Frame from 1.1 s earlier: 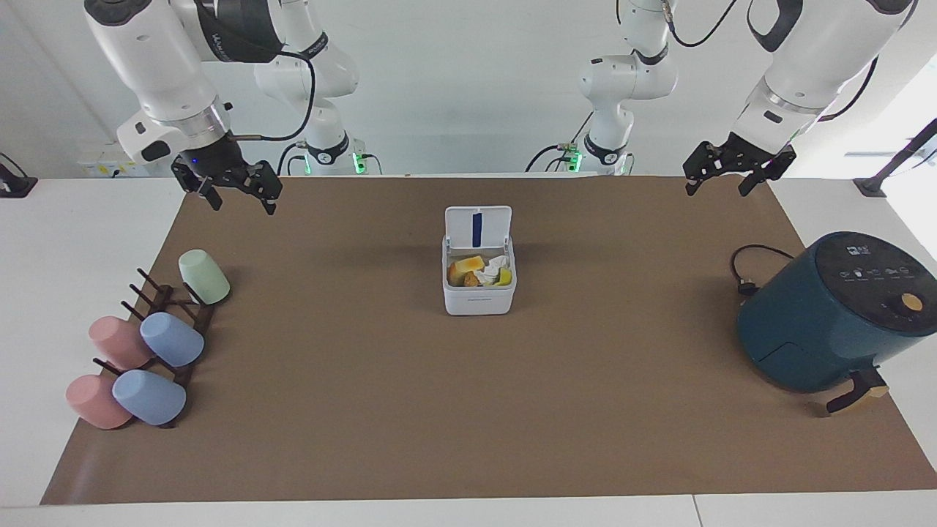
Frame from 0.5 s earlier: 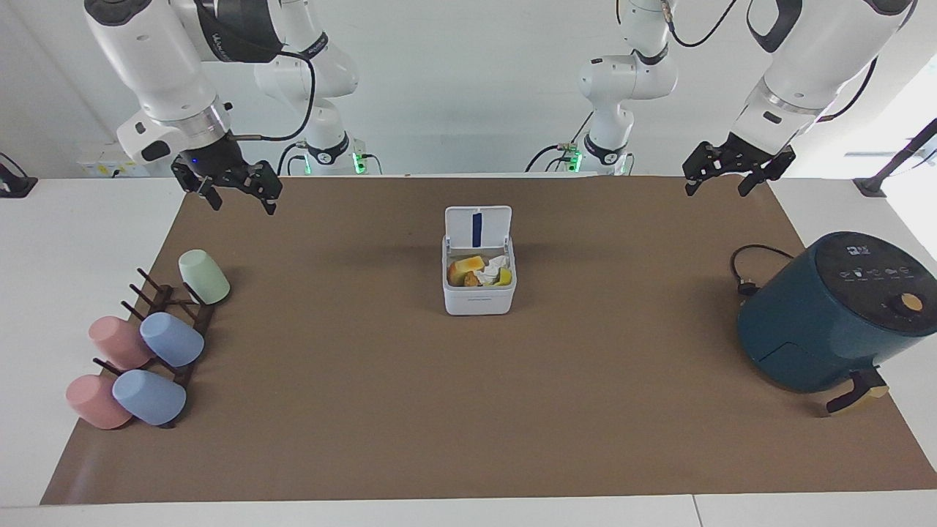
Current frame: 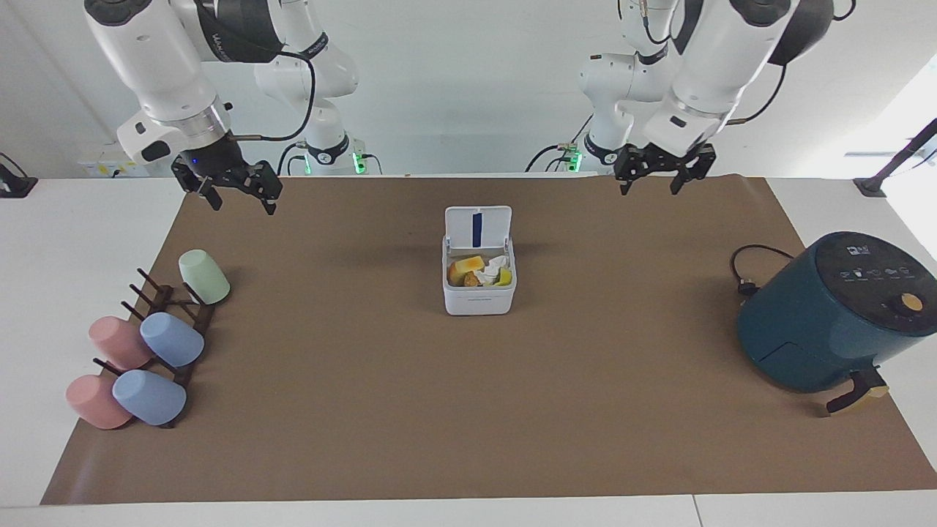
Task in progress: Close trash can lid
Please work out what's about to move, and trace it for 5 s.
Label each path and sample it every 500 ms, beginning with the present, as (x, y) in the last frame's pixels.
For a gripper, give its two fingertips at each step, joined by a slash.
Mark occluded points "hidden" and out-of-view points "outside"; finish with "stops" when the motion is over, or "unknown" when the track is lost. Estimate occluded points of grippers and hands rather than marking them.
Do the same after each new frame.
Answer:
white trash can lid: (477, 227) (477, 227) (477, 227) (477, 233) (477, 244) (479, 256) stops
robot's left gripper: (626, 192)/(673, 191) (528, 191)/(534, 191) (482, 204)/(482, 204) (490, 222)/(490, 222) (492, 253)/(493, 253) (500, 278)/(500, 278) (496, 285)/(496, 285) (494, 286)/(495, 286) (490, 286)/(491, 286) (482, 285)/(482, 285) (480, 285)/(481, 285)

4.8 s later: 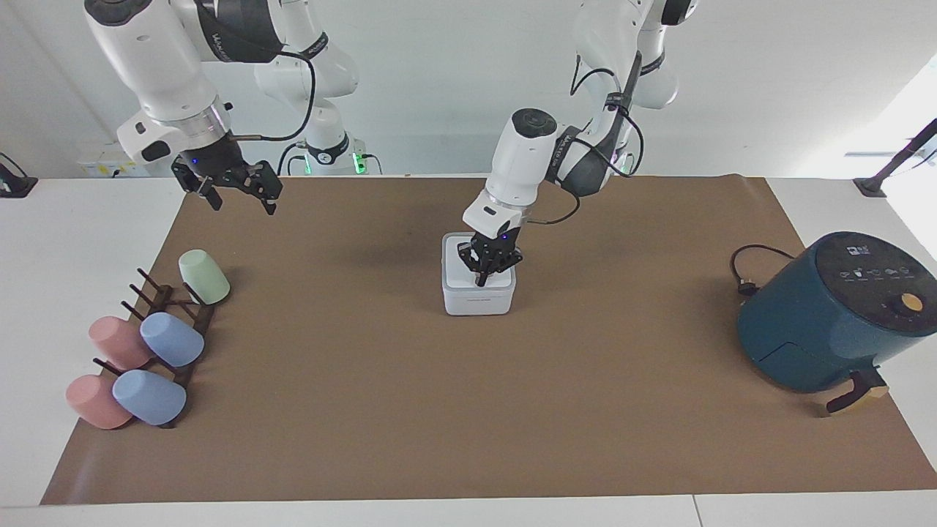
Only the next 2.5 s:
robot's left gripper: (480, 285)/(480, 285) (512, 274)/(522, 273) (640, 226)/(687, 226) (695, 199)/(743, 198) (688, 199)/(736, 198) (685, 196)/(734, 196)

